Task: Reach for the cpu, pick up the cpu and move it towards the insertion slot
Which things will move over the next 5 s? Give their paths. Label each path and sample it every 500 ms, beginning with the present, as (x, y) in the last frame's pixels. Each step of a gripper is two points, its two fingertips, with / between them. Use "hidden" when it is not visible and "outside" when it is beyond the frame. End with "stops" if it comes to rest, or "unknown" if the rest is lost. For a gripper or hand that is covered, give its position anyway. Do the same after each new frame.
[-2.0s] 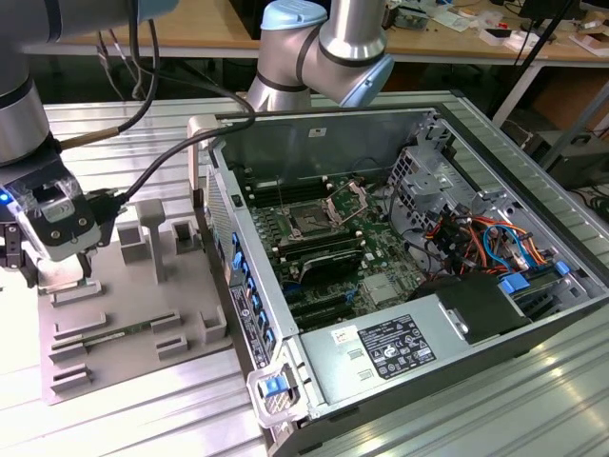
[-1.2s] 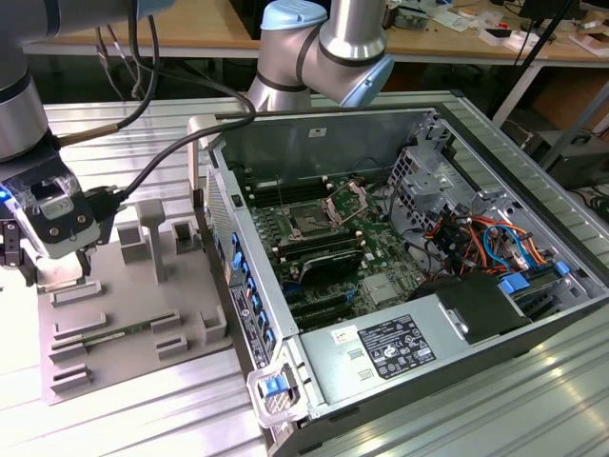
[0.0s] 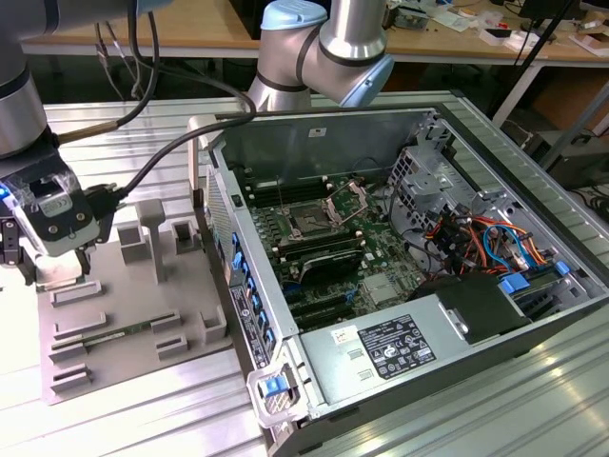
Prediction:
silver square CPU: (58, 269) (58, 269) (57, 267) (55, 263) (53, 259) (51, 256) (50, 252) (48, 248) (46, 243) (43, 238) (39, 233)
gripper: (82, 263)/(35, 274) (82, 263)/(35, 273) (81, 261)/(34, 271) (80, 258)/(32, 268) (78, 254)/(29, 264) (77, 250)/(27, 260) (76, 247)/(25, 258) (74, 244)/(23, 254) (72, 239)/(20, 249) (70, 234)/(17, 244) (68, 229)/(14, 239)

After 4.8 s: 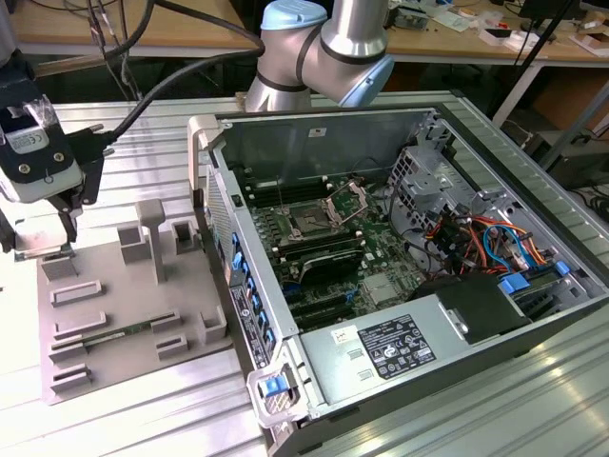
silver square CPU: (41, 235) (37, 230) (33, 224) (29, 218) (26, 212) (24, 207) (22, 203) (21, 199) (19, 195) (18, 191) (16, 188)
gripper: (69, 231)/(15, 241) (67, 226)/(12, 236) (64, 219)/(8, 229) (61, 212)/(4, 221) (58, 205)/outside (56, 201)/outside (54, 195)/outside (52, 191)/outside (51, 188)/outside (50, 186)/outside (49, 182)/outside

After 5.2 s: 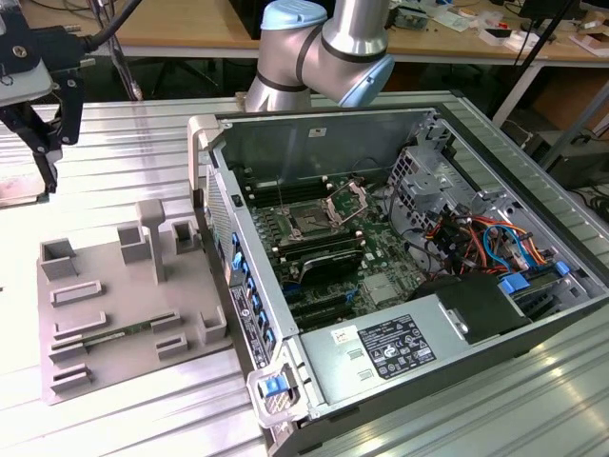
silver square CPU: (15, 186) (14, 184) (14, 183) (17, 182) (22, 182) (27, 181) (31, 181) (39, 180) (46, 180) (53, 179) (60, 178)
gripper: (48, 180)/outside (47, 178)/outside (47, 177)/outside (49, 177)/outside (53, 177)/outside (59, 176)/outside (65, 176)/(3, 184) (72, 175)/(11, 183) (79, 174)/(18, 182) (85, 174)/(25, 182) (92, 173)/(33, 181)

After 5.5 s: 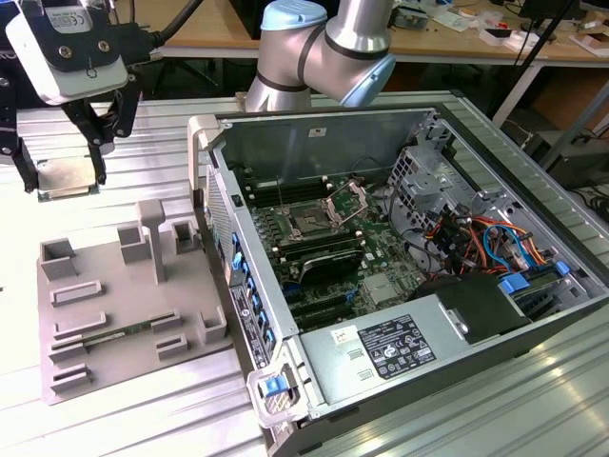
silver square CPU: (67, 177) (70, 177) (79, 176) (86, 175) (93, 174) (99, 174) (106, 173) (114, 172) (120, 171) (127, 170) (132, 170)
gripper: (97, 172)/(38, 180) (102, 172)/(43, 180) (110, 171)/(53, 179) (115, 171)/(59, 178) (123, 170)/(67, 177) (128, 169)/(72, 177) (134, 169)/(79, 176) (141, 168)/(87, 175) (149, 167)/(95, 175) (154, 167)/(101, 174) (160, 166)/(108, 173)

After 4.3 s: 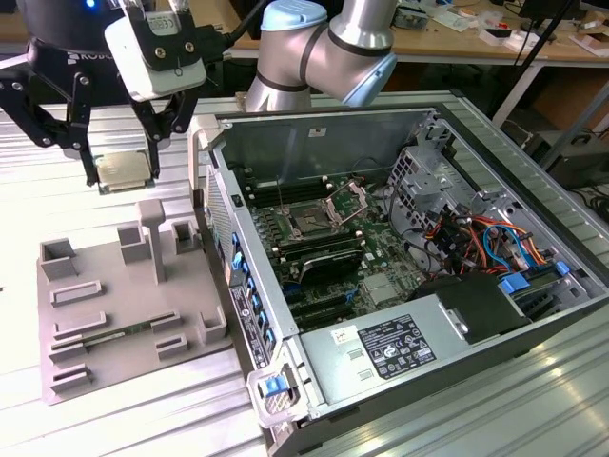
silver square CPU: (124, 170) (130, 170) (134, 170) (139, 169) (144, 169) (148, 169) (152, 168) (156, 168) (160, 168) (164, 167) (168, 166)
gripper: (152, 167)/(99, 174) (158, 167)/(105, 174) (162, 166)/(110, 173) (166, 166)/(115, 173) (170, 165)/(119, 172) (173, 165)/(122, 172) (177, 165)/(126, 171) (181, 164)/(131, 171) (185, 164)/(135, 171) (188, 164)/(139, 170) (192, 163)/(143, 170)

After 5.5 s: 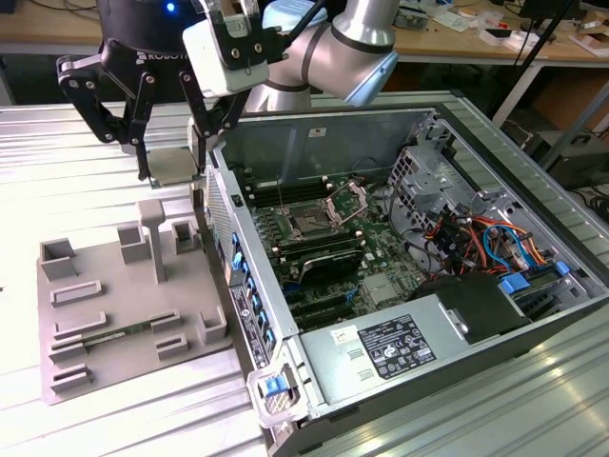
silver square CPU: (172, 166) (177, 165) (182, 165) (187, 164) (191, 164) (196, 163) (201, 163) (211, 162) (228, 160) (232, 159) (234, 159)
gripper: (197, 163)/(148, 169) (201, 162)/(153, 169) (205, 162)/(157, 168) (210, 161)/(163, 168) (214, 161)/(167, 167) (219, 160)/(173, 167) (223, 160)/(177, 166) (227, 160)/(182, 166) (247, 158)/(204, 164) (251, 157)/(208, 163) (255, 157)/(212, 163)

